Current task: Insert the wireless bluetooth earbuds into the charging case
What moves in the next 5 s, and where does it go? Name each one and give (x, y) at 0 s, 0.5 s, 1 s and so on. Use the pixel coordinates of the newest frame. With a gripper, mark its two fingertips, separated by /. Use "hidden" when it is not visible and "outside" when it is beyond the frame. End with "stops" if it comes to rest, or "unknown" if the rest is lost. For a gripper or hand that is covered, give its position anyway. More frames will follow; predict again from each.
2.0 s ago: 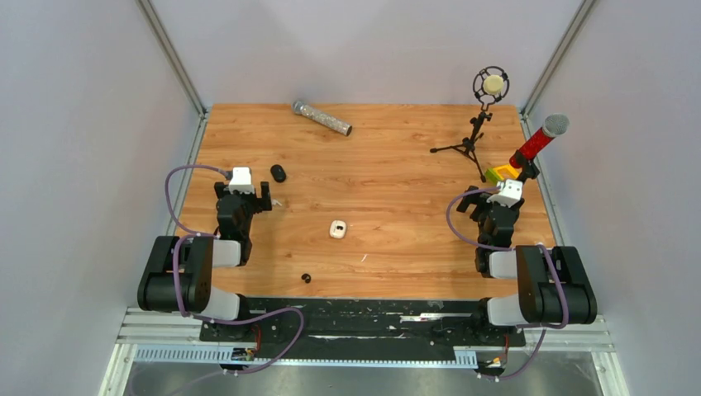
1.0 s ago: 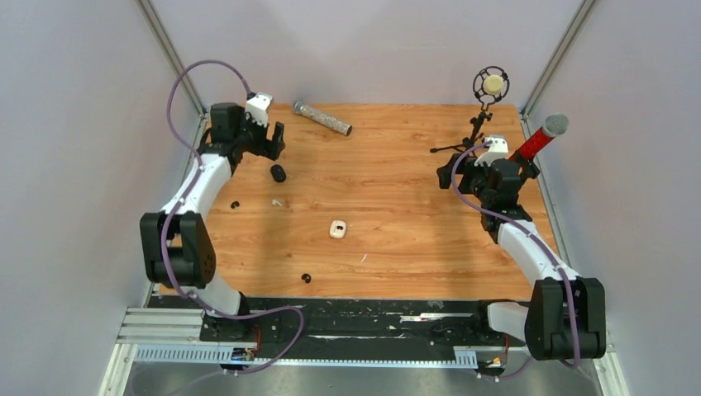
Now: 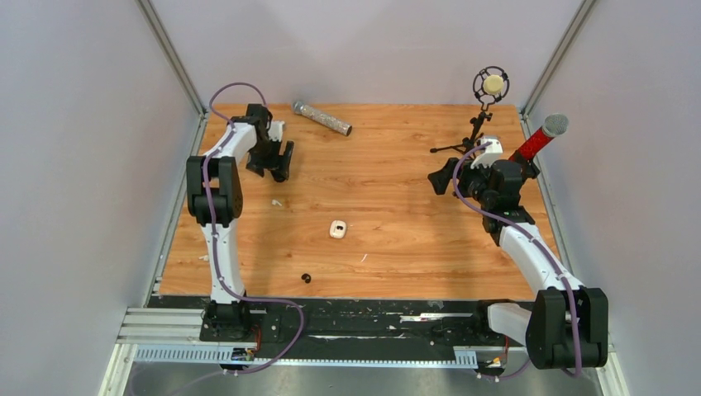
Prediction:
black charging case: (278, 173) (278, 173) (277, 174) (286, 163) hidden hidden hidden hidden hidden (343, 164) (340, 183)
robot's left gripper: (265, 175)/(288, 177) (268, 177)/(287, 174) (274, 177)/(284, 175) (291, 154)/(300, 161) (296, 167)/(300, 180) (300, 169)/(302, 184) (299, 168)/(301, 182) (301, 169)/(304, 183) (296, 154)/(306, 190) (280, 187)/(297, 226) (312, 190)/(319, 222)
robot's right gripper: (428, 175)/(455, 175) (427, 175)/(454, 174) (425, 176)/(452, 175) (398, 170)/(421, 164) (340, 167)/(350, 159) (312, 176)/(317, 172) (306, 176)/(308, 175) (302, 177)/(303, 176) (313, 180)/(314, 178) (345, 170)/(345, 161) (337, 190)/(337, 179)

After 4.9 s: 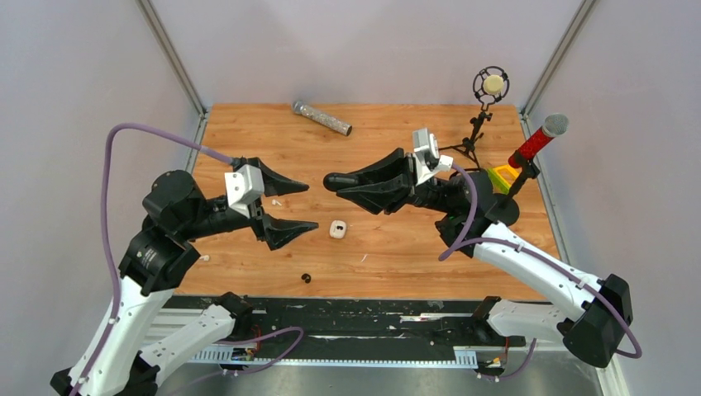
black charging case: (341, 182) (335, 190) (327, 196) (323, 198) (320, 197) (320, 204) (317, 208) stops
robot's left gripper: (309, 189)/(318, 223) (314, 191)/(318, 215) (316, 194)/(319, 212) (315, 196)/(317, 207) (313, 195)/(315, 205) (311, 201)/(314, 211) (309, 205)/(311, 215) (308, 206)/(310, 216) (310, 202)/(314, 226) (313, 203)/(317, 225) (315, 208)/(316, 219)
robot's right gripper: (337, 189)/(337, 178) (330, 205)/(329, 193) (321, 208)/(320, 195) (318, 206)/(317, 194) (314, 206)/(313, 193) (318, 224)/(316, 182) (320, 220)/(320, 195) (319, 218)/(319, 208) (323, 223)/(321, 212) stops

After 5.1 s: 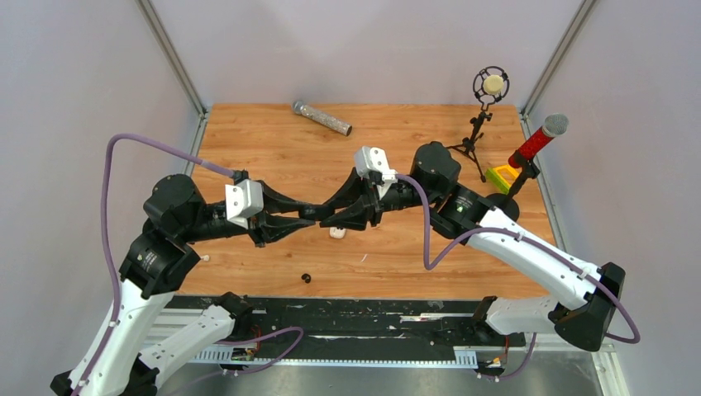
robot's right gripper: (319, 224)/(317, 212) (318, 221)/(315, 197) (325, 198)/(326, 179) (333, 207)/(334, 175) (319, 224)/(315, 185) (317, 218)/(317, 182) (319, 215)/(319, 179) (319, 213)/(320, 178) (323, 201)/(326, 169) (322, 205)/(321, 189) (320, 202)/(319, 196)

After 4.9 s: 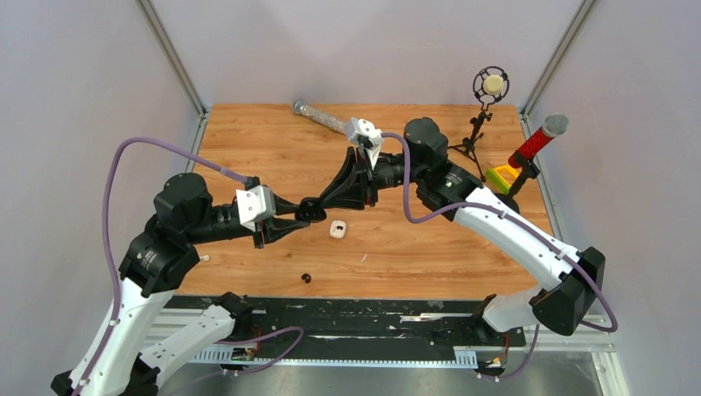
black charging case: (311, 210) (313, 202) (315, 195) (317, 187) (336, 192) (353, 194) stops
robot's left gripper: (310, 212)/(312, 222) (309, 210)/(311, 220) (307, 201)/(314, 224) (294, 186)/(311, 224) (276, 186)/(300, 207) (252, 204)/(273, 210) (222, 199)/(240, 202) (223, 207)/(228, 207) (227, 200)/(235, 199) (231, 193)/(238, 193) (239, 194)/(242, 194)
robot's right gripper: (321, 203)/(320, 197) (317, 201)/(316, 197) (318, 197)/(318, 194) (327, 184)/(327, 181) (351, 188)/(353, 185) (366, 193)/(367, 190) (371, 190)/(373, 188) (369, 194)/(370, 192) stops

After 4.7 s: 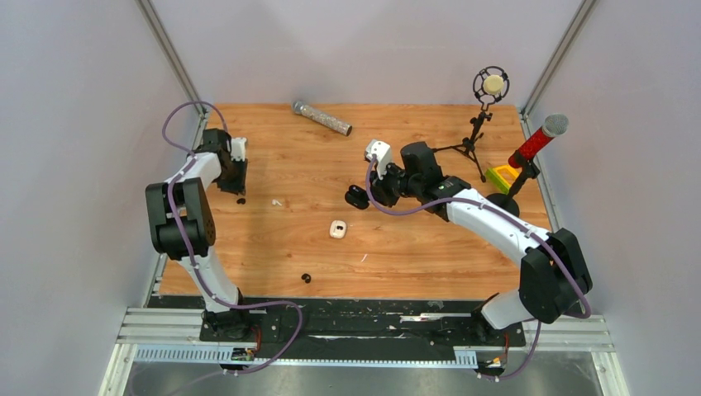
black charging case: (357, 197) (356, 198) (355, 200) (355, 200) (355, 200) (355, 201) (353, 199) (335, 194) (311, 193) (299, 198) (295, 200)
black earbud: (241, 201) (241, 201) (241, 202) (242, 203) (244, 203) (247, 204) (251, 183) (274, 171) (294, 185) hidden hidden
robot's left gripper: (238, 192)/(244, 193) (239, 195)/(242, 196) (238, 200)/(241, 200) (239, 200)/(242, 200) (240, 200)/(244, 200) (247, 201)/(247, 201) (254, 188)/(254, 188) (281, 161)/(281, 161) (296, 185)/(296, 185) (299, 195)/(299, 195) (294, 200)/(294, 200)
robot's right gripper: (365, 196)/(367, 194) (364, 196)/(366, 194) (364, 198)/(365, 196) (363, 199)/(365, 197) (363, 199)/(364, 197) (363, 200)/(364, 198) (362, 198)/(363, 196) (343, 191)/(344, 188) (317, 186)/(318, 183) (306, 193)/(306, 190) (305, 193)/(305, 190)

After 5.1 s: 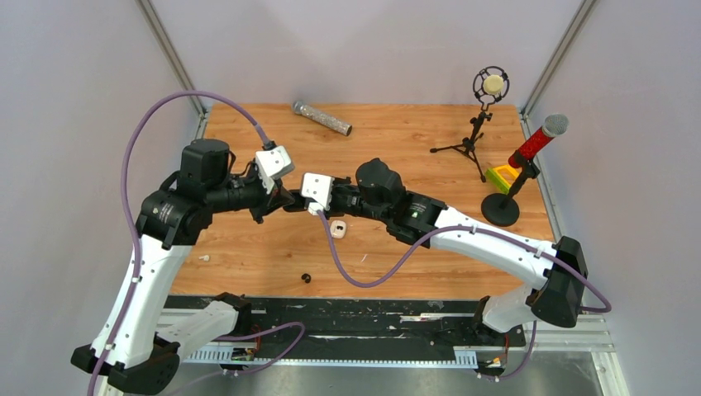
black charging case: (295, 200) (294, 199) (294, 200) (293, 200) (292, 200) (292, 198) (287, 197) (286, 200) (285, 203) (284, 207) (284, 210)
robot's left gripper: (294, 200)/(294, 200) (292, 200)/(292, 200) (292, 202)/(292, 202) (291, 200)/(292, 203) (289, 198)/(293, 208) (285, 195)/(293, 217) (280, 201)/(284, 234) (286, 198)/(284, 228) (286, 198)/(283, 226) (284, 205)/(281, 226) (284, 208)/(283, 223)
robot's right gripper: (304, 193)/(305, 190) (304, 192)/(305, 189) (304, 193)/(304, 189) (304, 193)/(304, 190) (301, 193)/(302, 189) (299, 191)/(300, 187) (295, 190)/(296, 187) (294, 193)/(294, 190) (292, 196)/(292, 192) (290, 199)/(290, 196) (289, 201)/(290, 198)

